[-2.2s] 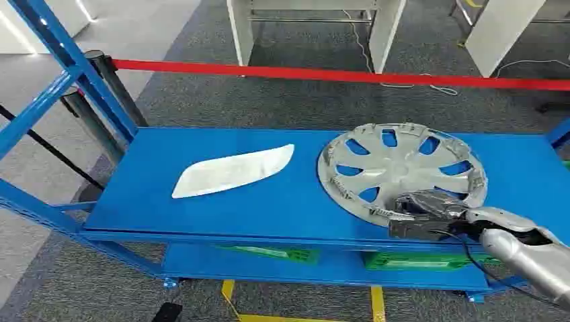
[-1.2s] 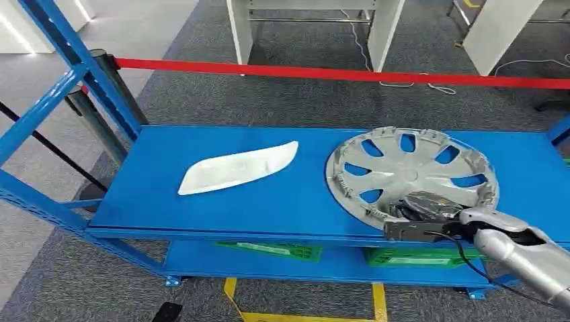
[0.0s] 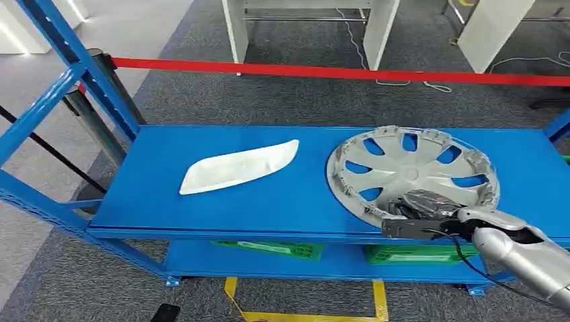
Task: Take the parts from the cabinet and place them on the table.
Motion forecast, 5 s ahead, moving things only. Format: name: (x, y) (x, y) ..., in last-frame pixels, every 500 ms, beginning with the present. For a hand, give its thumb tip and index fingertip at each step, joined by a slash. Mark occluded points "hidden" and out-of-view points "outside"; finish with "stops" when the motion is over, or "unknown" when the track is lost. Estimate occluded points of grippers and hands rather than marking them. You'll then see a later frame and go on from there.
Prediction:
gray plastic hubcap: (413, 178) (434, 170) (437, 147) (422, 131) (425, 114) (447, 98) (454, 95) (458, 96) (461, 96) stops
right robot hand: (391, 213)/(387, 204) (411, 197)/(411, 187) (418, 178)/(421, 165) (416, 168)/(425, 153) (414, 164)/(428, 151) (412, 161)/(432, 153) (410, 160)/(431, 152) (408, 159)/(430, 152) (408, 159)/(429, 151) stops

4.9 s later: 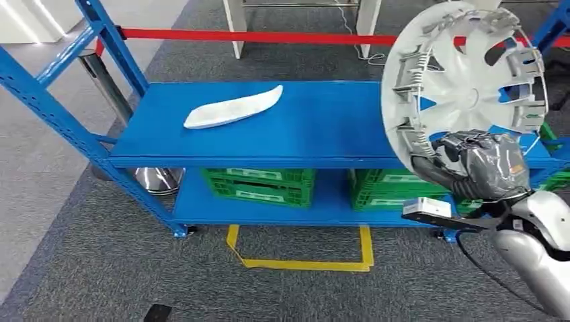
gray plastic hubcap: (463, 93) (467, 100) (467, 109) (448, 96) (451, 99) (448, 104) (448, 112) (451, 115) (454, 112) (458, 109) (429, 77)
right robot hand: (410, 156)/(432, 148) (415, 161)/(438, 152) (416, 165)/(438, 154) (410, 155)/(434, 141) (411, 153)/(434, 140) (413, 157)/(436, 144) (413, 165)/(437, 153) (416, 169)/(441, 157) (419, 169)/(444, 157) (419, 166)/(445, 154) (396, 151)/(423, 135)

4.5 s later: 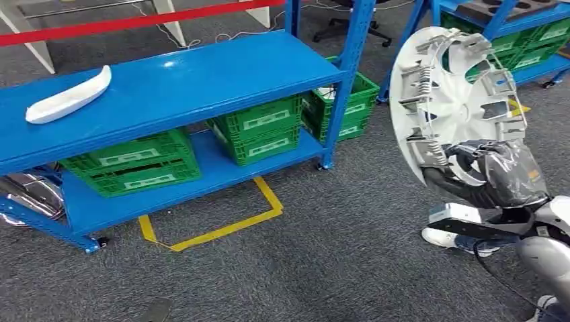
gray plastic hubcap: (458, 109) (429, 77) (397, 52) (357, 55) (316, 57) (311, 67) (333, 83) (340, 86) (353, 82) (343, 80) (377, 71)
right robot hand: (419, 166)/(445, 154) (396, 151)/(423, 135) (373, 139)/(401, 121) (352, 145)/(378, 127) (331, 151)/(355, 133) (326, 158)/(347, 141) (338, 166)/(357, 149) (344, 167)/(365, 151) (350, 165)/(373, 149) (353, 166)/(376, 148) (369, 156)/(394, 138)

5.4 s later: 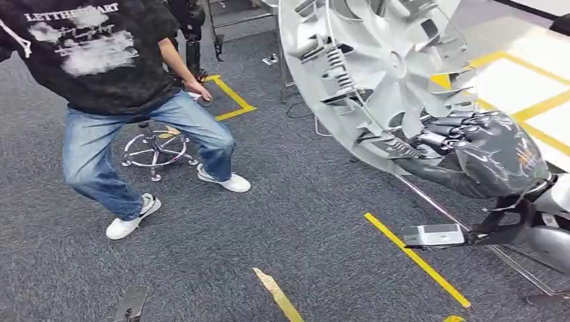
gray plastic hubcap: (377, 71) (409, 76) (441, 80) (474, 84) (454, 88) (465, 88) (443, 89) (446, 85) (421, 88) (401, 92) (419, 97)
right robot hand: (389, 157)/(414, 141) (409, 164)/(436, 147) (428, 170)/(459, 154) (448, 176)/(481, 161) (450, 181)/(483, 166) (448, 179)/(481, 164) (447, 182)/(480, 168) (437, 179)/(468, 167) (431, 181)/(459, 169) (426, 183)/(451, 173) (426, 186)/(451, 177)

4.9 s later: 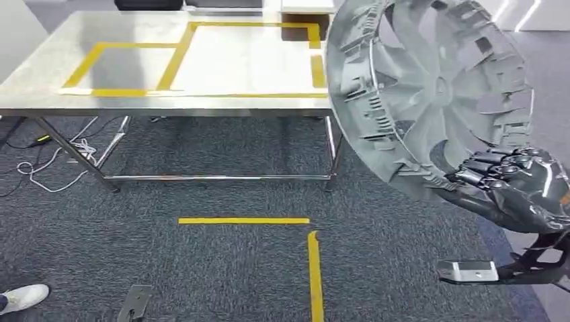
gray plastic hubcap: (429, 96) (379, 101) (395, 98) (361, 107) (370, 102) (332, 120) (322, 108) (263, 120) (233, 114) (211, 104) (248, 113)
right robot hand: (426, 186)/(452, 177) (425, 187)/(447, 176) (424, 187)/(446, 176) (426, 188)/(447, 176) (425, 186)/(446, 174) (420, 184)/(438, 170) (405, 175)/(419, 162) (365, 166)/(372, 152) (324, 162)/(329, 145) (288, 153)/(289, 137) (284, 153)/(284, 138)

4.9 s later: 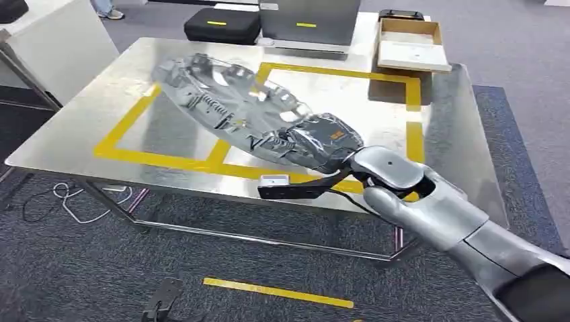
gray plastic hubcap: (239, 110) (284, 125) (327, 139) (341, 145) (326, 146) (338, 142) (317, 127) (316, 114) (318, 101) (320, 87) (321, 74)
right robot hand: (278, 151)/(279, 136) (306, 160)/(306, 145) (331, 163)/(329, 147) (344, 151)/(345, 126) (358, 137)/(367, 98) (392, 140)/(404, 92) (417, 141)/(435, 90) (430, 142)/(450, 89) (438, 142)/(460, 88) (440, 144)/(462, 89) (444, 143)/(464, 92)

